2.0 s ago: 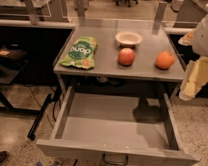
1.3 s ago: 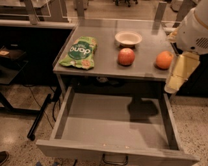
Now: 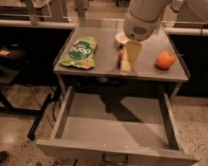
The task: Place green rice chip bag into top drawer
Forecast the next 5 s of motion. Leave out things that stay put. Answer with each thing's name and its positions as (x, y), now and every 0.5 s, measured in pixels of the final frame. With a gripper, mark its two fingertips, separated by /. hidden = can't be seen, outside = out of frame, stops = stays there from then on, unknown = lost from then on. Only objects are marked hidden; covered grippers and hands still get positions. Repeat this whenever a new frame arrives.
robot gripper with yellow fingers: (125, 73)/(127, 33) (115, 68)/(118, 32) (110, 68)/(113, 33) (100, 64)/(104, 31) (92, 58)/(96, 27) (87, 56)/(91, 26) (81, 52)/(84, 23) (74, 56)/(78, 27) (73, 59)/(77, 30) (73, 62)/(77, 34) (74, 65)/(79, 39)

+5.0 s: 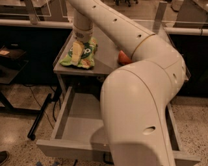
green rice chip bag: (80, 54) (80, 54) (80, 54) (80, 54) (80, 53) (78, 51) (77, 48) (77, 50) (75, 56) (72, 66) (71, 69)
robot gripper with yellow fingers: (74, 65)/(79, 39) (75, 66)/(80, 45) (76, 66)/(80, 50) (76, 65)/(79, 54) (77, 65)/(79, 56) (77, 60)/(78, 53) (76, 56)/(78, 50) (77, 59)/(78, 52) (75, 66)/(76, 59) (72, 75)/(73, 68) (72, 79)/(73, 72)

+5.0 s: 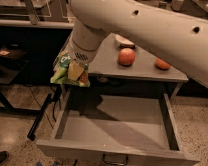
green rice chip bag: (71, 69) (71, 86) (71, 103) (73, 115) (79, 123) (82, 127) (82, 122) (83, 116) (84, 116) (86, 113) (86, 112)
robot gripper with yellow fingers: (72, 79)/(73, 72) (72, 96)/(73, 88) (71, 113)/(73, 105) (73, 125)/(75, 117) (79, 132)/(81, 124) (81, 135)/(83, 128) (82, 129)/(84, 122) (83, 123)/(85, 116) (83, 124)/(85, 116) (85, 121)/(87, 114) (86, 119)/(88, 112)

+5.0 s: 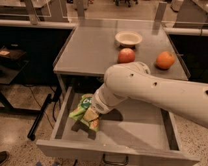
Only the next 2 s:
green rice chip bag: (86, 112) (89, 122) (89, 125) stops
robot gripper with yellow fingers: (86, 119)/(88, 112) (88, 130)/(90, 123) (89, 133)/(91, 126) stops

